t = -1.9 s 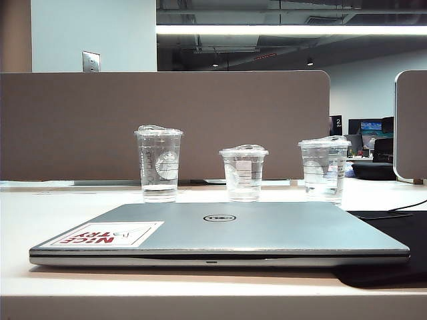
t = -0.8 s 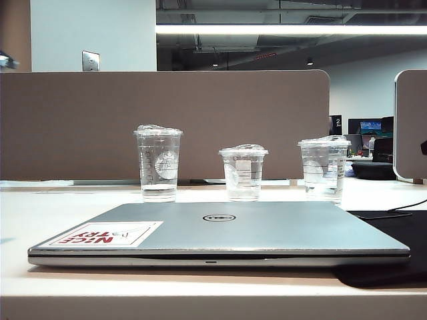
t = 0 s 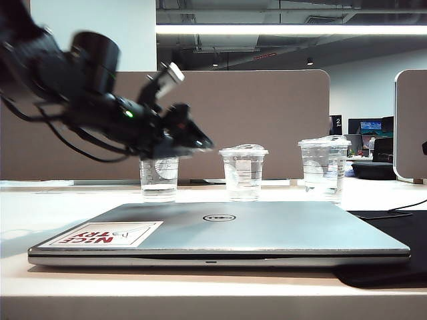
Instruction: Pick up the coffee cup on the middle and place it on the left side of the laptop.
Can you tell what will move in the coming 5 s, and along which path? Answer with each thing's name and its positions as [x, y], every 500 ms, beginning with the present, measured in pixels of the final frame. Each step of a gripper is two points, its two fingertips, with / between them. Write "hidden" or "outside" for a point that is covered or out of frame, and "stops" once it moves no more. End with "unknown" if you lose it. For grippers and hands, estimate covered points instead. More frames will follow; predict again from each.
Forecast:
short clear plastic lidded cup: [244, 173] [244, 173] [244, 173] [244, 173] [244, 173] [244, 173] [244, 173] [246, 173] [248, 172] [248, 170] [252, 146]
robot's left gripper: [194, 148]/[212, 142] [211, 180]/[243, 178] [220, 190]/[252, 187] [225, 192]/[257, 188] [231, 188]/[262, 184] [232, 192]/[263, 187] [231, 192]/[263, 187] [236, 189]/[268, 183] [242, 187]/[264, 183] [244, 187]/[265, 183] [248, 159]/[269, 154]

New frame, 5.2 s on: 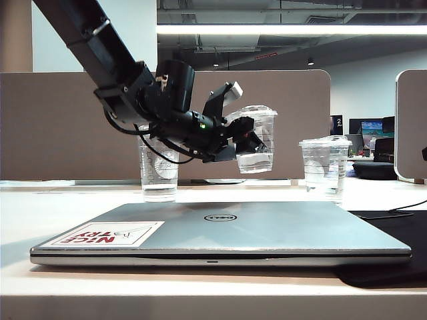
short clear plastic lidded cup: [253, 139] [247, 117] [214, 90] [149, 80] [89, 126] [43, 152] [49, 176] [49, 185] stops
robot's left gripper: [249, 154]/[270, 148] [248, 134]/[269, 127] [216, 114]/[236, 106] [142, 97]/[165, 90] [85, 141]/[114, 142] [35, 164]/[64, 162] [43, 193]/[70, 189] [35, 197]/[74, 194] [31, 200]/[70, 196] outside/[30, 154] outside

